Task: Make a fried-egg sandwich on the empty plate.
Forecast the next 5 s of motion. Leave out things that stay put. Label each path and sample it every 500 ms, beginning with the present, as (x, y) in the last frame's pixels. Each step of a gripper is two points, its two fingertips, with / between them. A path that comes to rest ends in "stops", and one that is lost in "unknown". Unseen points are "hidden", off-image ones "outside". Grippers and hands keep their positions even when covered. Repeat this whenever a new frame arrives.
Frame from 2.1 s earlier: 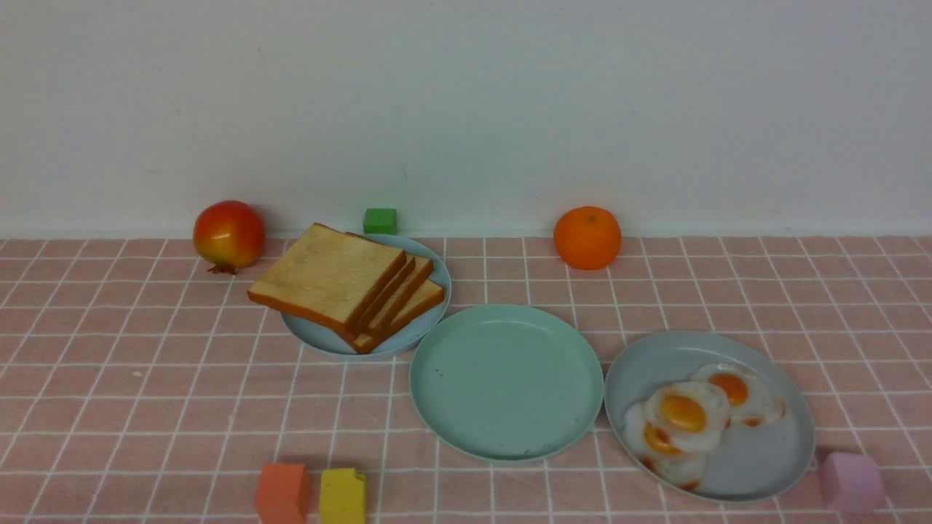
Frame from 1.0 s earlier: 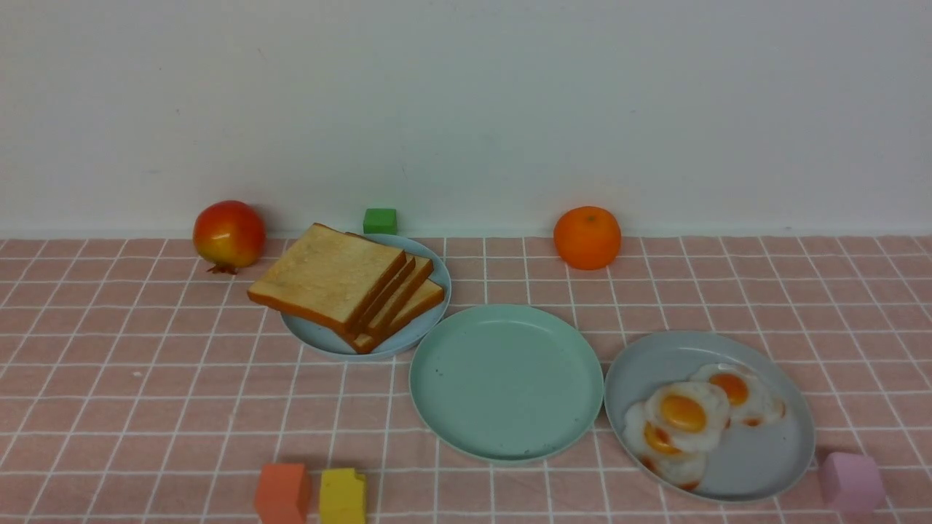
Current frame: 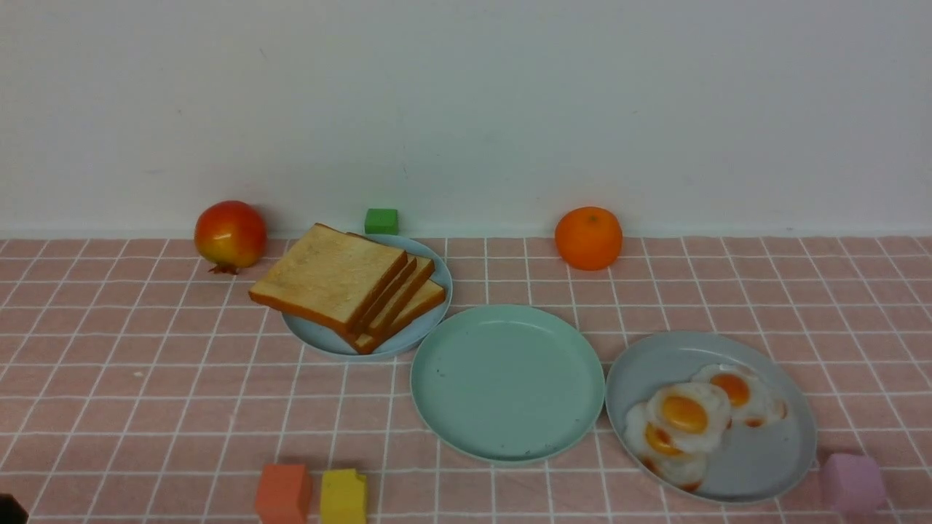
slice of toast: (328, 277) (328, 277) (328, 277) (328, 277) (328, 277) (328, 277) (329, 277) (334, 278) (339, 279) (411, 307) (484, 334)
robot's left gripper: outside/(2, 517) outside outside (70, 300)/(104, 282) (158, 287)/(184, 270) (212, 307)/(254, 274) (251, 308)/(278, 277) (262, 305)/(278, 285) (278, 294)/(284, 285) (304, 224)/(310, 215) (414, 301)/(423, 295)
robot's right gripper: outside outside outside outside (789, 432)/(824, 431) (708, 443)/(749, 432) (706, 439)/(747, 429) (704, 425)/(745, 415) (704, 429)/(746, 419) (727, 470)/(768, 454) (744, 431)/(788, 415)

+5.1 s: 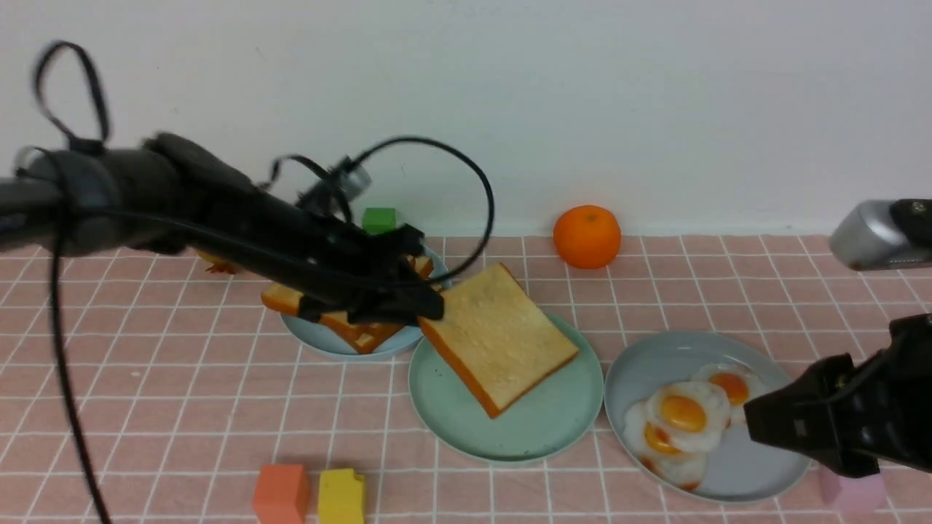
slice of toast: (498, 339) (500, 358) (503, 376) (504, 387) stops
fried egg: (686, 415) (686, 415) (686, 415) (686, 415) (686, 415) (686, 415) (686, 414) (678, 406) (683, 395) (635, 362) (549, 333)
robot's left gripper: (433, 318)/(443, 312) (442, 342)/(453, 336) (409, 342)/(459, 319) (304, 267)/(368, 266) (353, 279)/(420, 292) (354, 279)/(421, 292) (354, 279)/(421, 292) (354, 279)/(421, 292) (354, 280)/(421, 292) (351, 279)/(418, 292) (329, 261)/(396, 273)
robot's right gripper: (748, 424)/(794, 412) (756, 419)/(804, 411) (772, 391)/(841, 390) (725, 359)/(802, 392) (691, 380)/(757, 423) (678, 377)/(736, 423) (675, 379)/(729, 424) (689, 397)/(723, 423) (704, 389)/(716, 399) (689, 330)/(701, 337) (554, 292)/(563, 299)

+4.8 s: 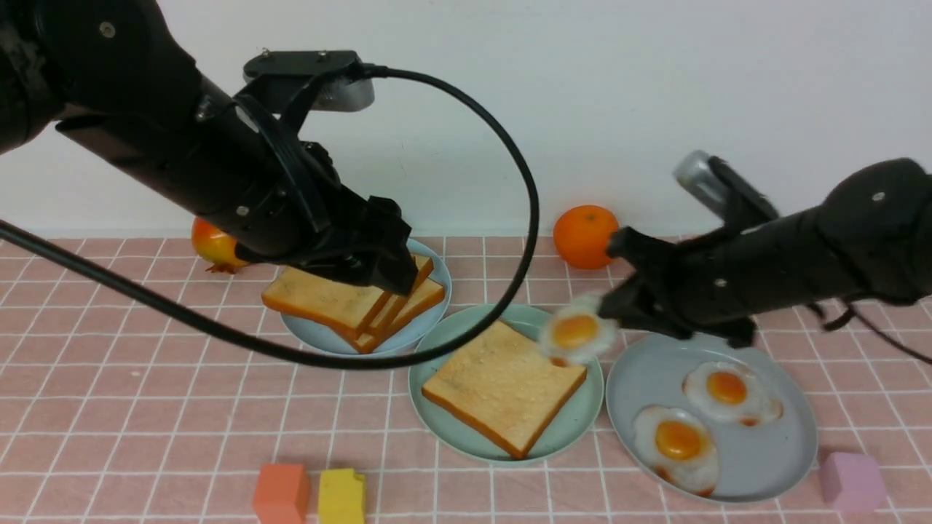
fried egg: (577, 330) (507, 336) (502, 367) (505, 371) (505, 371) (505, 371) (505, 371) (505, 371) (505, 371) (505, 371) hidden
slice of toast: (339, 282) (339, 282) (339, 282) (339, 282) (339, 282) (339, 282) (339, 282) (340, 275) (341, 256) (467, 288) (505, 335)
robot's left gripper: (342, 267)/(409, 281) (319, 258)/(387, 269) (319, 259)/(386, 269) (307, 247)/(378, 250) (215, 254)/(270, 232) (246, 308)/(280, 275) (263, 307)/(291, 274) (271, 298)/(284, 284) (273, 272)/(276, 268) (384, 281)/(387, 279) (432, 324)/(436, 322)
robot's right gripper: (604, 308)/(614, 315) (527, 315)/(536, 321) (518, 345)/(533, 354) (539, 319)/(589, 315) (707, 316)/(770, 310) (616, 399)/(679, 378) (610, 395)/(673, 375) (608, 392)/(671, 373) (619, 375)/(683, 356) (700, 327)/(772, 310) (708, 331)/(781, 315)

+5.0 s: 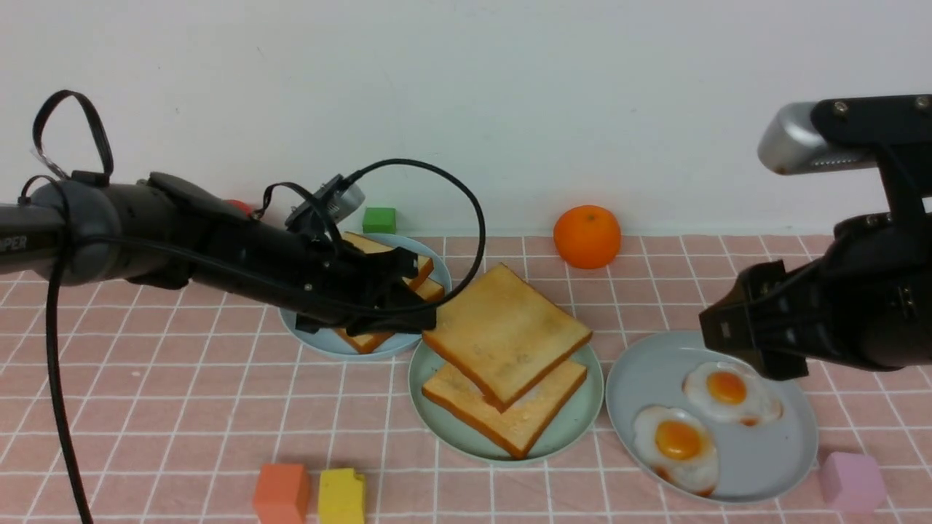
slice of toast: (505, 335) (505, 360) (508, 373) stops
robot's left gripper: (432, 324)/(436, 322) (434, 352)/(438, 349) (429, 366)/(455, 348) (353, 333)/(402, 313) (353, 285)/(360, 286) (92, 490)/(94, 490) (21, 507)/(23, 507) outside outside outside outside
robot's right gripper: (708, 331)/(781, 315) (709, 331)/(782, 315) (730, 316)/(805, 306) (810, 289)/(867, 282) outside outside stops

